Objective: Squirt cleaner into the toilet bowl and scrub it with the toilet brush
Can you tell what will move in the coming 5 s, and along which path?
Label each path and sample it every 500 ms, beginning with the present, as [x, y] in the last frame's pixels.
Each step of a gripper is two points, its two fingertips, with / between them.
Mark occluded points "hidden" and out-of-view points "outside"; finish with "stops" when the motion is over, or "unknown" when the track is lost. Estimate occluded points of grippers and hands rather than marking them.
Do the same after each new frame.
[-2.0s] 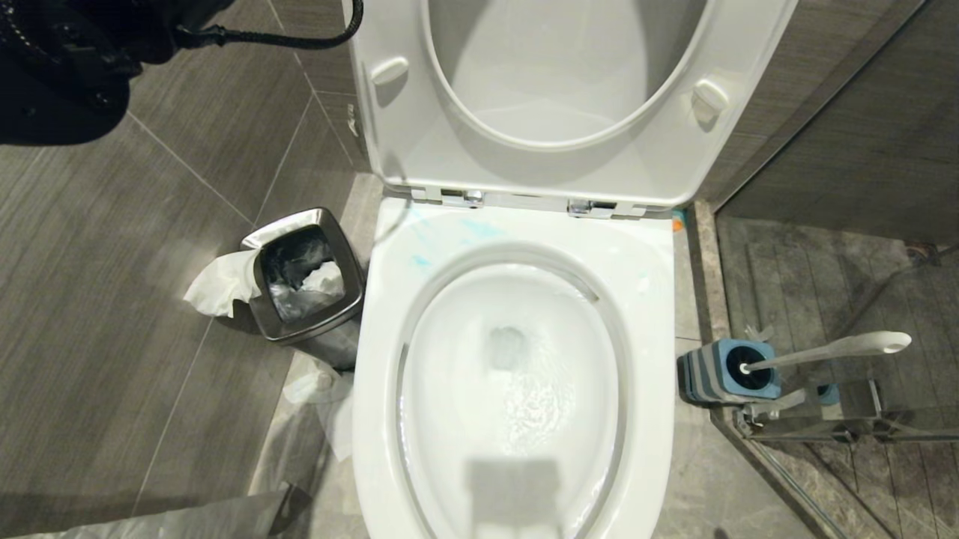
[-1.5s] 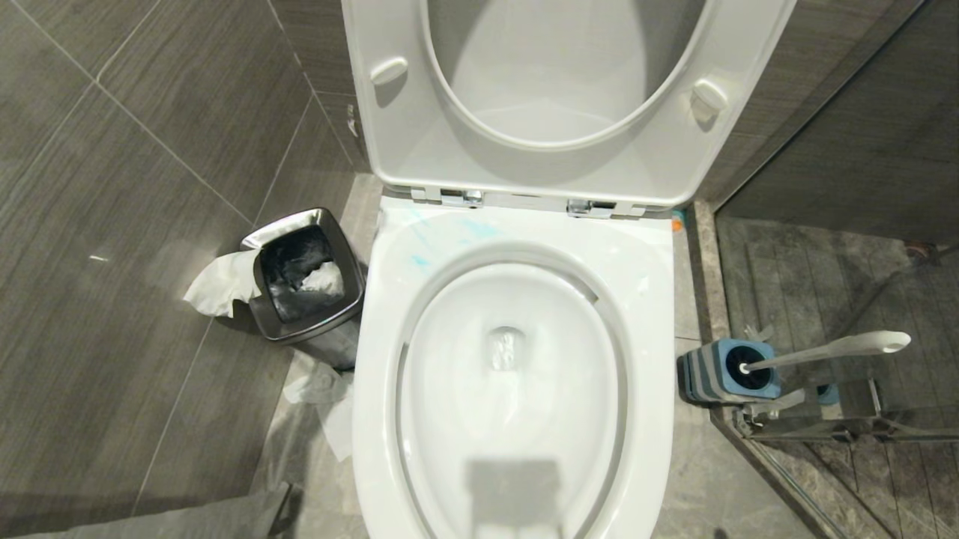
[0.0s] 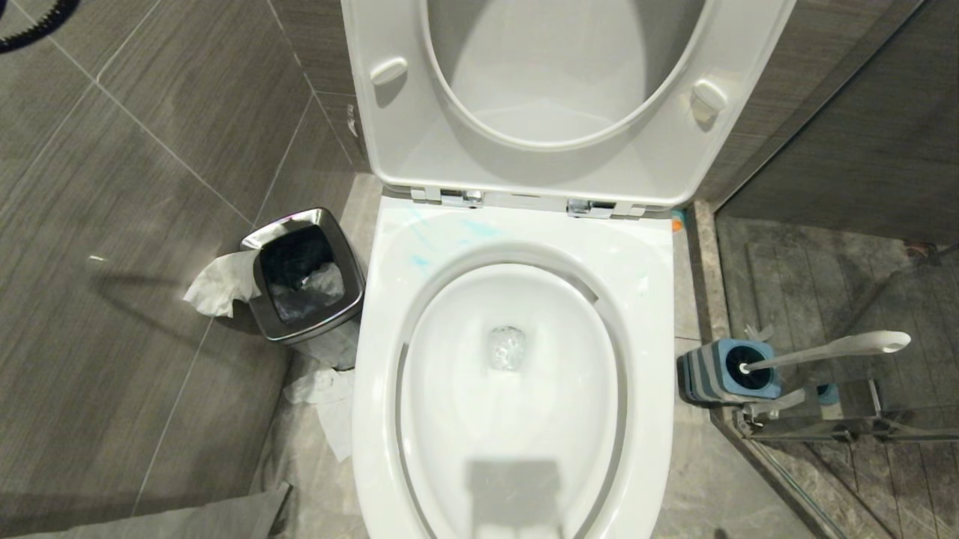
white toilet lid: [560, 82] [560, 82] [560, 82] [560, 82] [560, 82] [566, 84] [578, 88] [592, 94] [578, 108] [564, 122] [553, 135]
white toilet seat: [560, 102] [560, 102] [560, 102] [560, 102] [560, 102] [566, 102] [577, 102] [589, 107] [573, 162] [556, 217] [543, 266]
black gripper with white-wrapped fingers: outside outside outside outside outside outside [374, 7]/[377, 18] [326, 4]/[331, 16] [295, 3]/[299, 12] [263, 1]/[267, 8] [240, 0]/[244, 4]

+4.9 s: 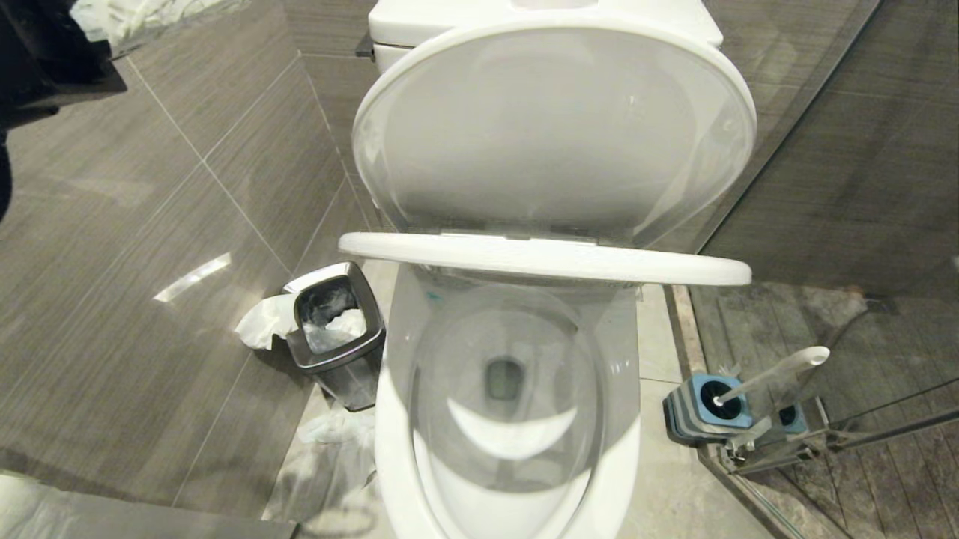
white toilet lid: [553, 132] [553, 147] [552, 165] [551, 183] [548, 251] [537, 331] [528, 374] [525, 385] [522, 387] stops
white toilet seat: [544, 258] [541, 289] [538, 312] [536, 332] [535, 351] [531, 370] [527, 385] [523, 391] [521, 392] hidden hidden
black gripper with white-wrapped fingers: [240, 0]/[244, 4] outside outside [375, 85]/[374, 100] [426, 196]/[425, 209] [444, 336]/[442, 349] [446, 421]/[443, 434] [460, 443]/[456, 455] [475, 455]/[470, 466] [470, 483]/[465, 493] [467, 505]/[463, 515]

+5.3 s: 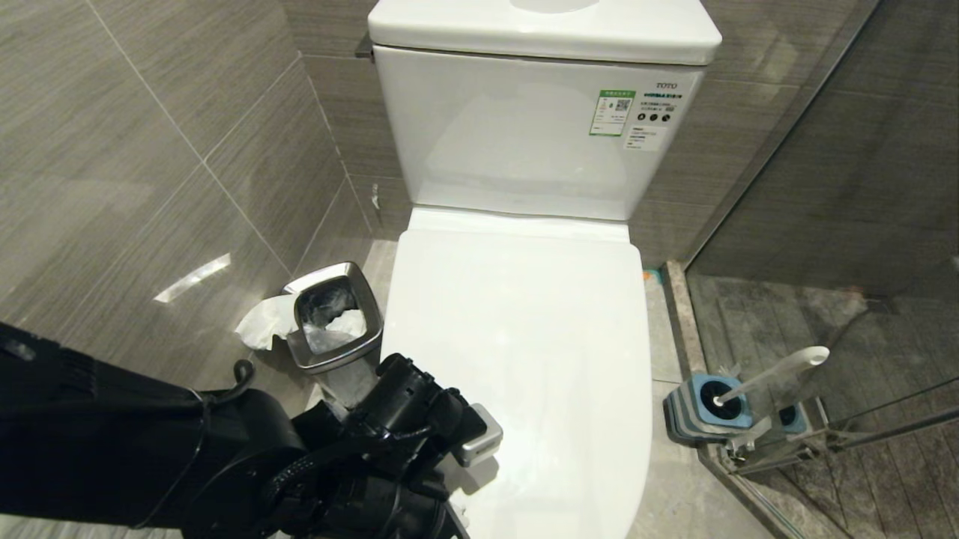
black gripper with white-wrapped fingers: [469, 515]/[465, 526] [471, 517]/[466, 527] [473, 499]/[468, 510] [472, 351]/[469, 362] [412, 156]/[411, 168] outside outside outside outside outside outside

